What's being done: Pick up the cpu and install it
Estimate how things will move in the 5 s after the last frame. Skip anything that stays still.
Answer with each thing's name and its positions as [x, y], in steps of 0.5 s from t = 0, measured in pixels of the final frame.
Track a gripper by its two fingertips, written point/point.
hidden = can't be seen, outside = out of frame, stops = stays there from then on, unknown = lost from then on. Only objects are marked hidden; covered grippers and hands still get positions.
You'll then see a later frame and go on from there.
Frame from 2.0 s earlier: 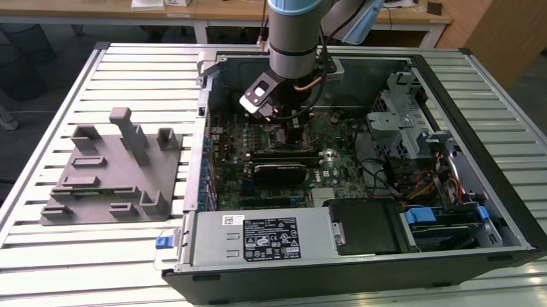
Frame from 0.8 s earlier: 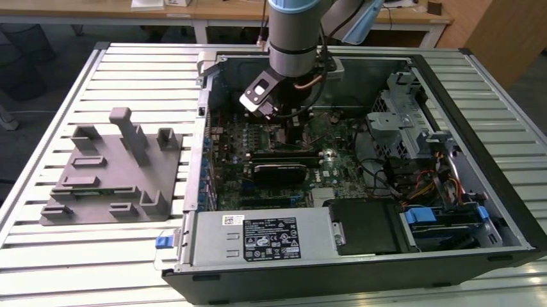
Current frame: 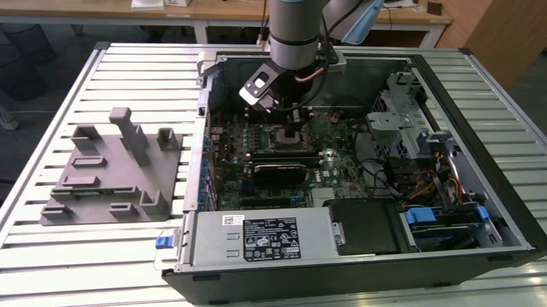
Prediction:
gripper: [288, 141]/[286, 129] [288, 136]/[287, 132] [288, 133]/[287, 133] [288, 132]/[288, 132] [288, 131]/[288, 131] [288, 130]/[288, 130] [288, 128]/[288, 128] stops

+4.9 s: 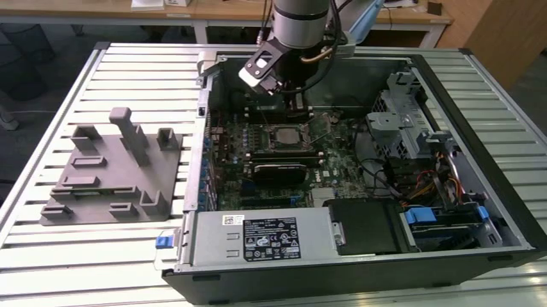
gripper: [289, 125]/[289, 125] [297, 125]/[297, 125] [299, 122]/[298, 122] [303, 121]/[303, 121] [307, 121]/[307, 121] [313, 121]/[313, 121] [316, 121]/[316, 121] [321, 121]/[320, 121] [326, 121]/[326, 120] stops

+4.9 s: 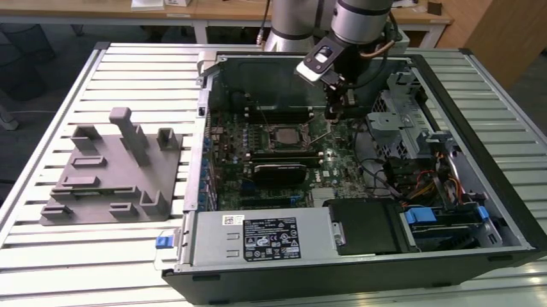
metal CPU socket load plate: [316, 129] [316, 129] [316, 129] [316, 129] [316, 129] [316, 128] [314, 128] [312, 127] [309, 126] [306, 126] [303, 125]
gripper: [328, 122]/[328, 121] [329, 120]/[329, 120] [332, 120]/[332, 120] [335, 122]/[335, 121] [335, 123]/[335, 123] [333, 124]/[333, 124] [327, 124]/[327, 124] [322, 125]/[322, 124] [318, 125]/[318, 124] [314, 125]/[313, 124] [306, 125]/[306, 125]

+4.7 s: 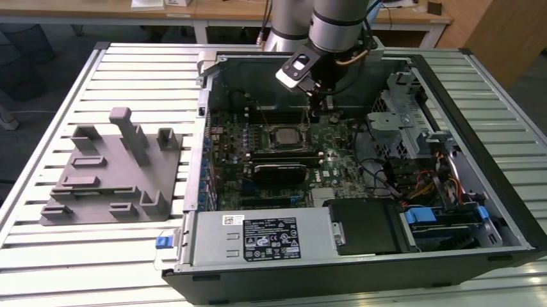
metal CPU socket load plate: [305, 125] [301, 125] [297, 125] [295, 127] [294, 127] [293, 127] [293, 128] [291, 129] stops
gripper: [311, 125]/[311, 125] [304, 125]/[304, 125] [297, 127]/[297, 127] [292, 128]/[292, 128] [291, 128]/[291, 128] [291, 129]/[291, 128] [289, 130]/[289, 130] [286, 132]/[286, 132] [282, 133]/[282, 133] stops

